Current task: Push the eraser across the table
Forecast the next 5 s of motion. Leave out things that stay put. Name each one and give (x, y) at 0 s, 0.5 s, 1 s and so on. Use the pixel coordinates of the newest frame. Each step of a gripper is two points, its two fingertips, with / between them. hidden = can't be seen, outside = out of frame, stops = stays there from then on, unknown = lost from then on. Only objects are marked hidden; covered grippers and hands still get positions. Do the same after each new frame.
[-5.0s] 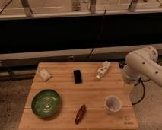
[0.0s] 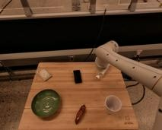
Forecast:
robot's right gripper: (97, 73)/(96, 72) (93, 73)/(92, 72) (90, 73)/(90, 72) (89, 74)/(88, 73) (88, 74)/(88, 73) (87, 74)/(86, 73) (84, 75)/(84, 74) (81, 75)/(80, 74) (77, 75)/(76, 74) (77, 75)/(76, 74) (80, 74)/(79, 73)

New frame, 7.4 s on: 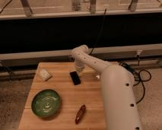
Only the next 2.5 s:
black rectangular eraser: (75, 78) (73, 79) (70, 81) (68, 82) (66, 84) (64, 85)
robot's right gripper: (79, 76)/(78, 76) (76, 78)/(75, 77) (73, 79)/(72, 78) (71, 80)/(70, 79) (69, 82)/(68, 81) (67, 83)/(66, 82)

